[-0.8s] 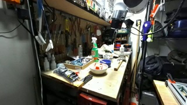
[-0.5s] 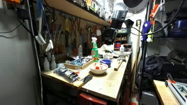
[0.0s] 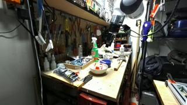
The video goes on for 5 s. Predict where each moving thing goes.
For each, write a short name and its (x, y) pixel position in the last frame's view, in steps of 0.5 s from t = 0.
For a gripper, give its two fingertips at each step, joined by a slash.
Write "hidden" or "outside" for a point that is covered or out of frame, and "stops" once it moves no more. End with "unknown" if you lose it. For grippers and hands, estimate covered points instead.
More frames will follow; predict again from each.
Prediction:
gripper: (109, 47)/(107, 48) (106, 54)/(104, 57) (105, 58)/(104, 60) (106, 60)/(106, 61) (104, 61)/(104, 63) (101, 61)/(101, 61) (102, 60)/(101, 61) (103, 60)/(102, 61) (104, 60)/(103, 61) (107, 58)/(106, 60) (106, 61)/(104, 63)

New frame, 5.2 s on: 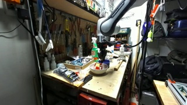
white plastic spoon: (103, 62) (103, 62) (105, 62) (105, 60) (105, 61) (105, 62) (105, 62) (105, 62) (105, 58) (105, 57) (105, 56)
gripper: (104, 61)/(102, 63) (104, 61)/(102, 62) (106, 60)/(103, 61) (107, 57)/(105, 58) (108, 58)/(105, 59) (108, 59)/(104, 60) (108, 62)/(105, 63) (107, 64)/(105, 64) (105, 60)/(104, 61) (107, 48)/(106, 49) (106, 50)/(105, 50)

